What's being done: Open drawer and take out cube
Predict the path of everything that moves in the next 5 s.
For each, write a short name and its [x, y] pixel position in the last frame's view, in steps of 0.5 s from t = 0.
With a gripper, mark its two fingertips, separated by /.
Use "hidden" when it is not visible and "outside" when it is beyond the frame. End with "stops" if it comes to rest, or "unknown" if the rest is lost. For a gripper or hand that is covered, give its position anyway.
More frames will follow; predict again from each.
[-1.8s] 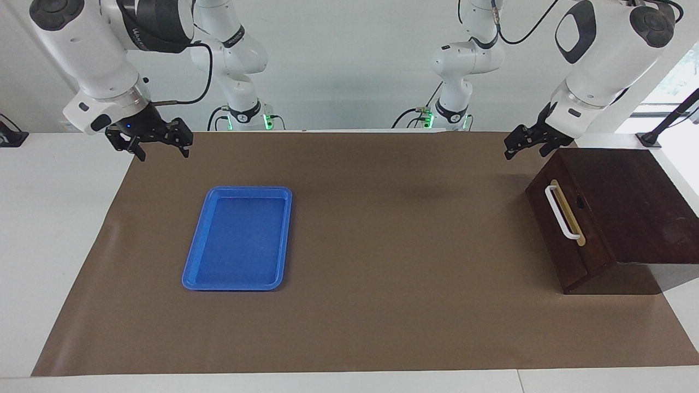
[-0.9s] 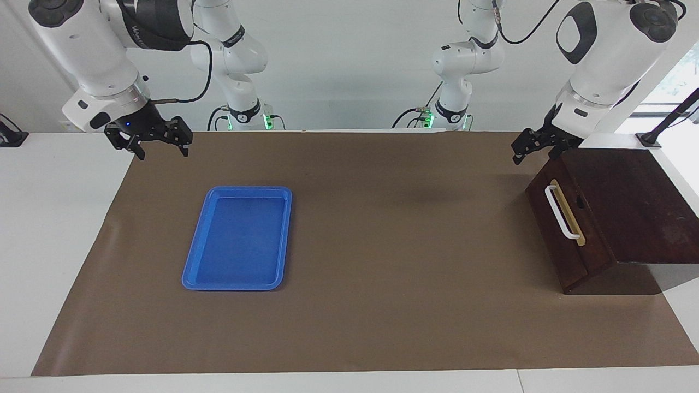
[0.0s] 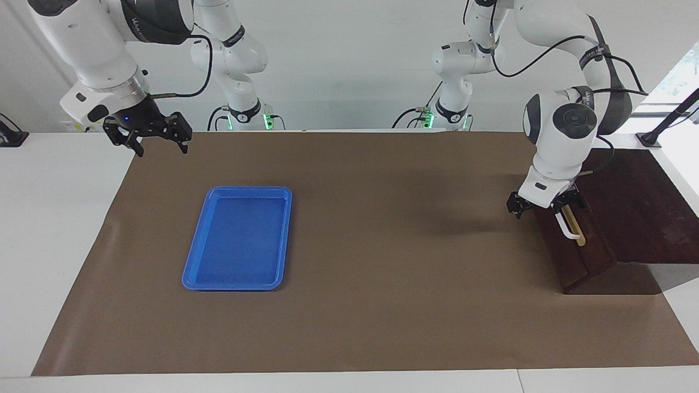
yellow cube: hidden hidden [585, 216] [563, 215] [548, 215] [547, 215] [548, 216] [548, 216] [550, 215] [502, 198] [438, 199]
wooden drawer with white handle: [606, 216] [606, 216] [596, 216] [566, 216] [550, 216] stops
robot's left gripper: [520, 216]/[555, 211] [529, 221]/[565, 216] [525, 226]/[560, 222] [468, 228]/[501, 224] [468, 226]/[501, 221] [529, 222]/[562, 212] [537, 218]/[571, 215] [533, 217]/[564, 213] [542, 216]/[561, 214] [502, 201]/[517, 191] [441, 208]/[443, 192]
robot's right gripper: [143, 153]/[184, 150] [141, 151]/[183, 149] [143, 153]/[184, 150] [144, 154]/[185, 150] [147, 153]/[188, 150] [149, 153]/[189, 150] [150, 152]/[189, 150] [154, 151]/[193, 151] [216, 163]/[243, 172] [291, 192]/[307, 211] [323, 191]/[331, 215]

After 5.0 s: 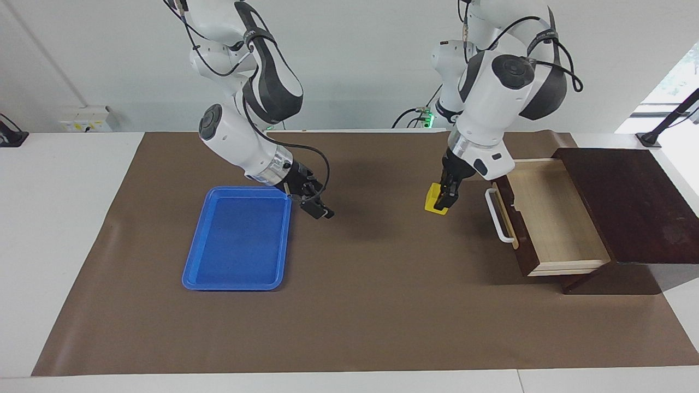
yellow cube: [438, 199] [399, 199] [375, 198] [370, 198] [369, 198] [370, 198] [369, 198] [354, 206] [296, 221] [247, 229] [244, 227]
wooden drawer with white handle: [549, 216] [549, 216] [549, 216] [549, 216] [549, 216] [549, 216] [549, 216] [549, 216] [549, 216] [562, 217] [588, 218]
robot's left gripper: [441, 208]/[443, 192] [396, 211]/[391, 195] [379, 208]/[374, 193] [373, 207]/[369, 192] [372, 206]/[369, 192] [373, 207]/[369, 192] [373, 207]/[370, 192] [401, 210]/[397, 183] [485, 228]/[471, 200] [523, 231]/[507, 204] [573, 229]/[556, 203]
robot's right gripper: [323, 191]/[331, 215] [338, 190]/[341, 216] [350, 194]/[353, 220] [362, 191]/[366, 216] [363, 193]/[367, 218] [369, 197]/[372, 213] [370, 197]/[373, 212] [367, 200]/[370, 215] [290, 225]/[287, 242] [254, 228]/[250, 245] [248, 225]/[245, 240]

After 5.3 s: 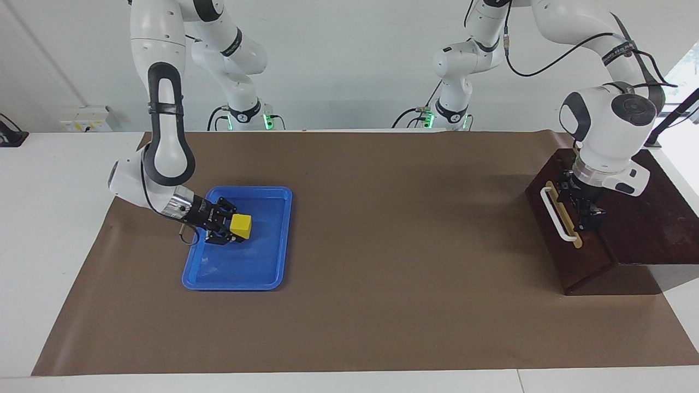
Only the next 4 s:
robot's left gripper: [580, 229]/[563, 202] [581, 228]/[566, 202] [584, 228]/[569, 201] [556, 225]/[549, 197] [514, 183]/[538, 166] [499, 165]/[530, 156] [494, 164]/[526, 157] stops
robot's right gripper: [246, 225]/[243, 240] [248, 224]/[245, 239] [247, 221]/[243, 242] [248, 218]/[244, 242] [231, 198]/[232, 224] [174, 173]/[203, 183] [150, 169]/[190, 164] [143, 159]/[183, 156] [143, 146]/[184, 145]

